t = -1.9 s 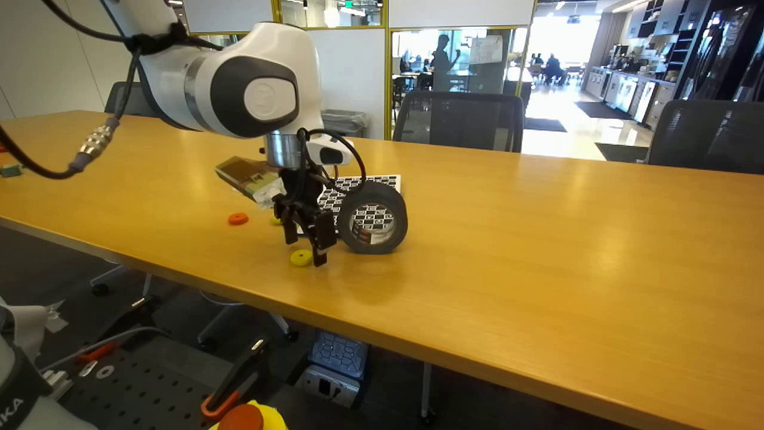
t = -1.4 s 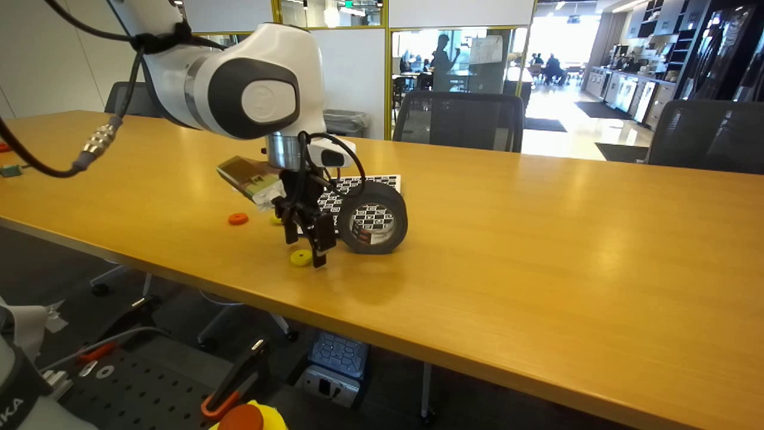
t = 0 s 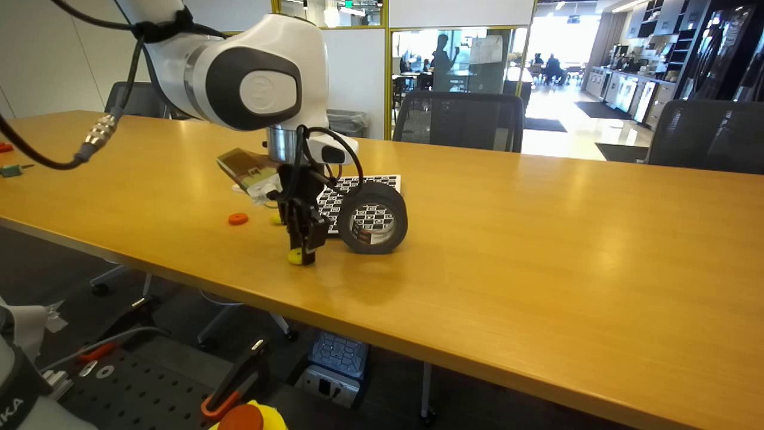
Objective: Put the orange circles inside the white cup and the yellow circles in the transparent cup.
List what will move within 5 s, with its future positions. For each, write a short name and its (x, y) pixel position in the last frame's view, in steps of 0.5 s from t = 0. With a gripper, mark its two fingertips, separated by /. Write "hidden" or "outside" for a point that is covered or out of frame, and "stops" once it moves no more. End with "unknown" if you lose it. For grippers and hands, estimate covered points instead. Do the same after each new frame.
yellow ring: (300, 257) (295, 237) (296, 199) (295, 169) (287, 165) (273, 174) (273, 211) stops
gripper: (308, 262)/(297, 252) (303, 243)/(292, 234) (304, 189)/(291, 184) (307, 171)/(294, 167) (295, 167)/(281, 163) (284, 173)/(269, 169) (283, 172)/(252, 165) (243, 166)/(214, 161) (218, 185)/(194, 177) (229, 211)/(215, 198) (235, 221)/(229, 206)

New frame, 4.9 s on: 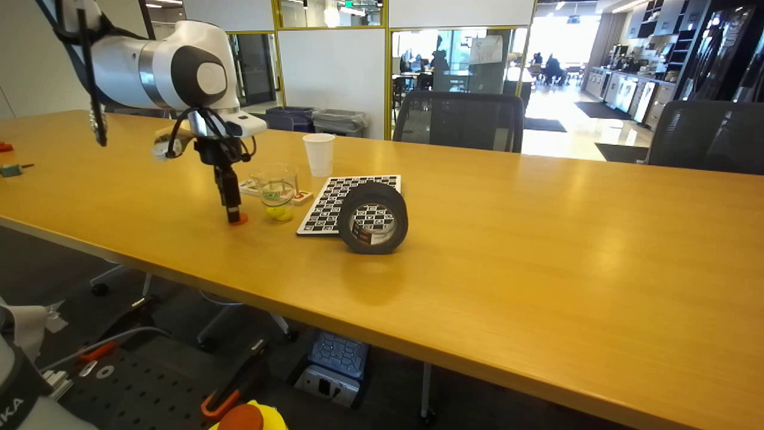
orange ring: (238, 219) (238, 219) (238, 219) (238, 219) (239, 217) (246, 201) (266, 160) (289, 125) (306, 122) (314, 129) hidden
gripper: (234, 220)/(227, 205) (234, 222)/(231, 206) (236, 223)/(235, 206) (237, 225)/(237, 208) (240, 222)/(240, 213) (246, 213)/(244, 205) (274, 157)/(266, 152) (299, 123)/(289, 119) (313, 124)/(303, 122) (323, 133)/(313, 131) (325, 134)/(311, 131)

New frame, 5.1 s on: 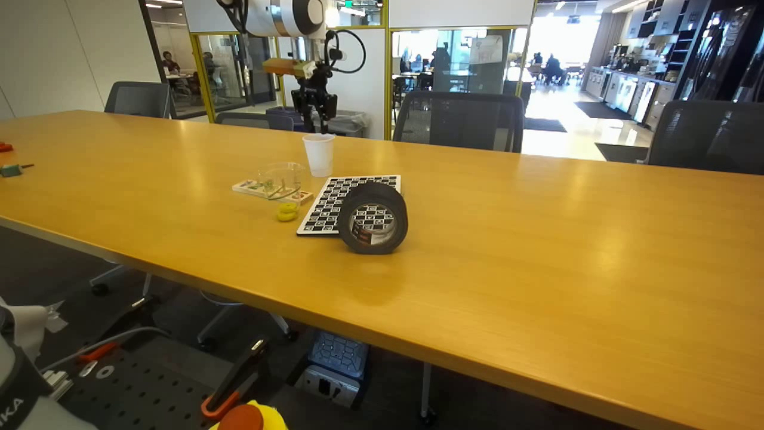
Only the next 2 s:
gripper: (325, 134)/(310, 131) (321, 111)/(293, 111) (299, 94)/(264, 96) (284, 93)/(243, 97) (266, 92)/(225, 89)

